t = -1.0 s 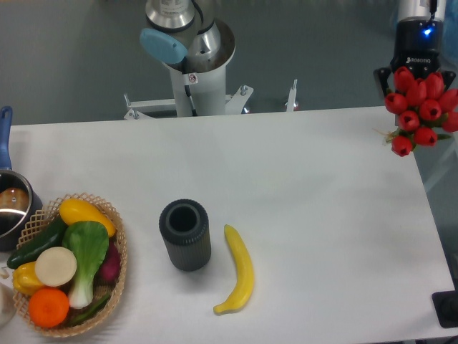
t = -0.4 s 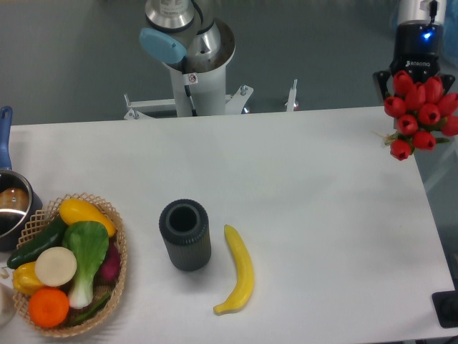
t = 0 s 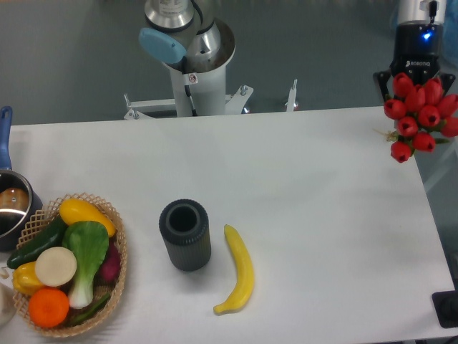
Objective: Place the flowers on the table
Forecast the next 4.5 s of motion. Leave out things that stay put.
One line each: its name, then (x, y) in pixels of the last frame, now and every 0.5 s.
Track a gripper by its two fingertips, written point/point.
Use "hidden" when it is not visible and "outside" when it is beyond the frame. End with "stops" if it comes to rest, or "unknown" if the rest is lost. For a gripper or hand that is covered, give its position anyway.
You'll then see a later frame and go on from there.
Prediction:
red tulip bouquet: (418, 115) (369, 173) (345, 204) (337, 228) (330, 252) (334, 260) stops
gripper: (418, 128)/(398, 127) (375, 175)/(355, 172) (352, 203)/(334, 199) (347, 227)/(329, 223) (339, 245)/(322, 241) (345, 249)/(315, 241) (353, 242)/(313, 232) (395, 200)/(350, 196) (413, 137)/(368, 128) (422, 107)/(377, 100)

